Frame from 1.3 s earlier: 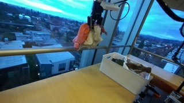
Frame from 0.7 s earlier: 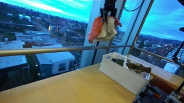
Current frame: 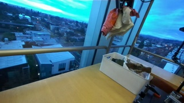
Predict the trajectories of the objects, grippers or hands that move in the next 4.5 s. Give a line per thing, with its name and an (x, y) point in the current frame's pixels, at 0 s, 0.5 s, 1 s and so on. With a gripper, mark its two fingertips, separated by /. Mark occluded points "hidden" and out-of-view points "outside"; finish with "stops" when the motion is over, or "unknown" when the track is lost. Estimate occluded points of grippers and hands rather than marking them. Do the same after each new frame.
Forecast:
cream garment with pink sleeves: (119, 22) (133, 17) (146, 12) (137, 48) (128, 66) stops
gripper: (123, 14)/(123, 14) (136, 9)/(136, 9) (151, 3)/(151, 3) outside outside outside outside outside stops

